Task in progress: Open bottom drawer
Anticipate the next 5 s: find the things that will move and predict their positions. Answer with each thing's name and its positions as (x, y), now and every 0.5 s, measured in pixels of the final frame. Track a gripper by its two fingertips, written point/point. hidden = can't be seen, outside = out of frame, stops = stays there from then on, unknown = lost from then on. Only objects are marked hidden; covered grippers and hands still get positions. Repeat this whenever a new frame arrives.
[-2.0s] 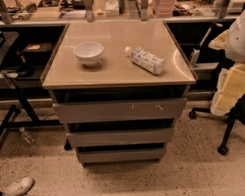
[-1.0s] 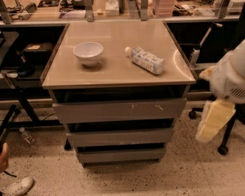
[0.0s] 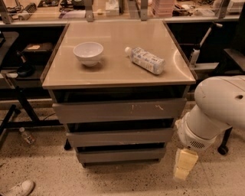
robot gripper with yellow fingers: (179, 179)/(176, 123) (164, 186)/(164, 137) (153, 188)/(155, 144) (148, 188)/(152, 147) (148, 189)/(153, 150) (145, 189)/(152, 156) (144, 191)/(151, 162) (142, 190)/(149, 162) (137, 187)/(145, 159) (136, 181)/(144, 154) (135, 176)/(143, 149)

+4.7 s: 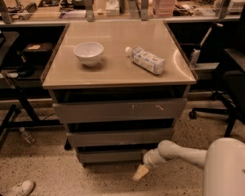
gray bottom drawer: (121, 153) (121, 153) (121, 153) (121, 153) (121, 154) (121, 155) (121, 157) (121, 160) (121, 163) (122, 167) (122, 171)
robot gripper with yellow fingers: (135, 179)/(143, 152) (134, 175)/(143, 148) (134, 173)/(143, 147) (134, 172)/(143, 147) (133, 173)/(143, 148) (134, 174)/(143, 150) (136, 178)/(145, 153) (136, 180)/(145, 156) (137, 185)/(145, 162) (140, 189)/(148, 169) (143, 193)/(150, 176)

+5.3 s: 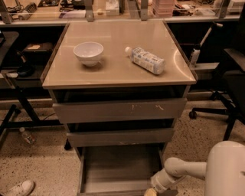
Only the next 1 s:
robot gripper with yellow fingers: (145, 194)/(152, 180) (148, 194)/(155, 184) (149, 194)/(155, 187)

